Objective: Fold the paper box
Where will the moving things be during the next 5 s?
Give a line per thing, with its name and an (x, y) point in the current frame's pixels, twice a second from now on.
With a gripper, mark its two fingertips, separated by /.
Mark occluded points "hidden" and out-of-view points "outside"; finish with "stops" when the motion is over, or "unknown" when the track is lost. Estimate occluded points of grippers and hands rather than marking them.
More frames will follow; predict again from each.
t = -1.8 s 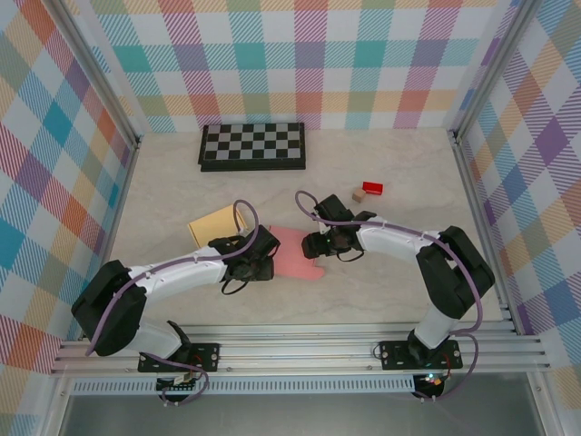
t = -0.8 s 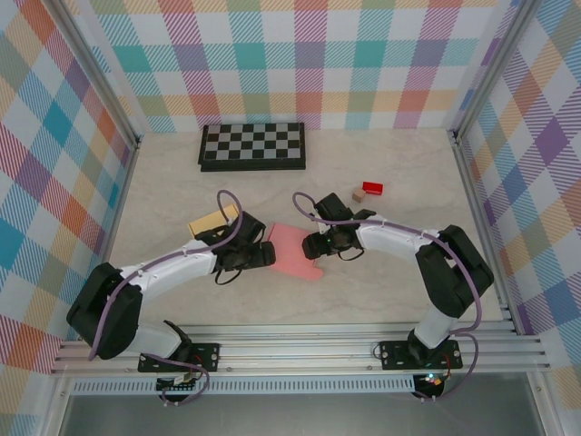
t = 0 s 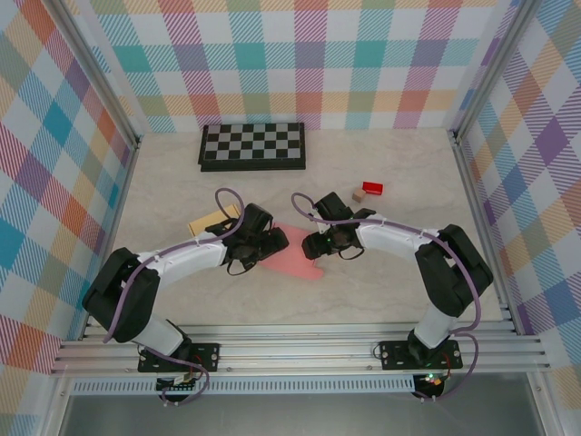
robot's right gripper: (309, 251)/(326, 245) (308, 252)/(325, 245) (308, 254)/(325, 246) (311, 253)/(331, 245) (317, 251)/(333, 256) (303, 259)/(319, 265) (301, 264)/(317, 270) (299, 269)/(313, 274) (300, 271)/(312, 274) stops

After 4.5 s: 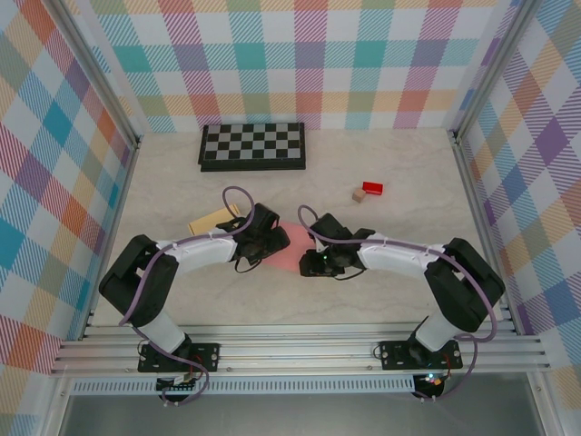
pink paper box: (290, 246) (290, 245) (291, 243) (293, 239) (295, 235) (297, 233) (298, 234) (296, 241) (294, 249) stops
robot's left gripper: (262, 253)/(282, 242) (262, 252)/(282, 242) (264, 250)/(283, 240) (265, 249)/(284, 239) (269, 245)/(287, 235) (271, 240)/(289, 232) (271, 240)/(289, 231) (271, 249)/(290, 239) (262, 252)/(287, 242) (277, 208)/(298, 207) (288, 228)/(306, 226)
robot's right gripper: (303, 271)/(313, 271) (303, 272)/(313, 270) (308, 269)/(318, 266) (315, 266)/(324, 262) (318, 259)/(322, 257) (316, 254)/(323, 252) (316, 248)/(327, 246) (320, 254)/(326, 254) (330, 252)/(335, 253) (330, 255)/(333, 256) (323, 255)/(323, 255)

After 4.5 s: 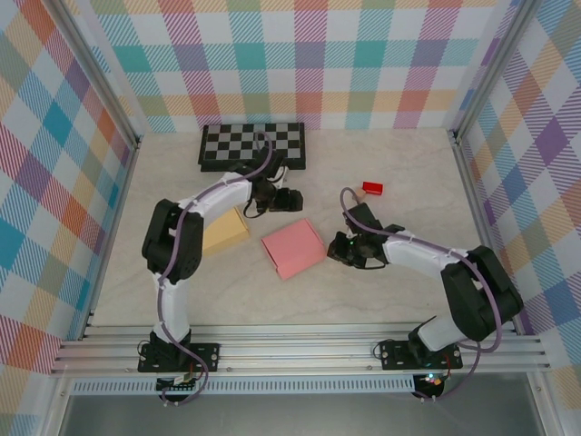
pink paper box: (294, 249) (296, 247) (298, 245) (300, 243) (302, 244) (303, 244) (307, 244) stops
robot's left gripper: (277, 208)/(298, 208) (288, 228)/(306, 226) (294, 226)/(310, 224) (296, 224)/(312, 221) (273, 223)/(293, 216) (275, 238)/(294, 231) (280, 243)/(298, 235) (284, 250)/(301, 239) (281, 247)/(297, 235) (278, 243)/(297, 233) (259, 240)/(280, 229)
robot's right gripper: (330, 255)/(333, 256) (322, 255)/(323, 255) (321, 247)/(322, 247) (327, 242)/(329, 242) (333, 247)/(335, 247) (307, 272)/(309, 272) (300, 273)/(301, 274) (310, 269)/(313, 271) (307, 266)/(307, 266) (316, 253)/(317, 253) (363, 230)/(365, 231)

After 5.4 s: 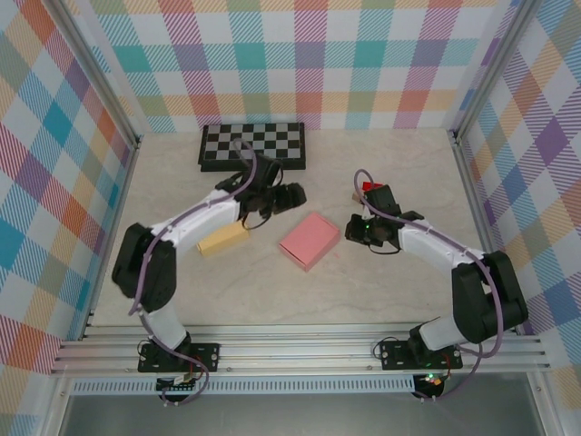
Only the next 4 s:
pink paper box: (310, 241) (310, 239) (310, 238) (309, 234) (307, 230) stops
robot's left gripper: (279, 208)/(300, 200) (303, 211)/(322, 207) (315, 215)/(334, 212) (327, 204)/(346, 200) (264, 171)/(288, 164) (141, 260)/(172, 242) (142, 260)/(170, 240) (152, 231)/(181, 216) (166, 224)/(196, 214)
robot's right gripper: (348, 232)/(350, 233) (342, 243)/(343, 243) (336, 239)/(337, 239) (327, 242)/(329, 243) (363, 221)/(377, 223) (408, 211)/(442, 219) (400, 218)/(431, 225) (385, 213)/(415, 215) (383, 209)/(412, 209)

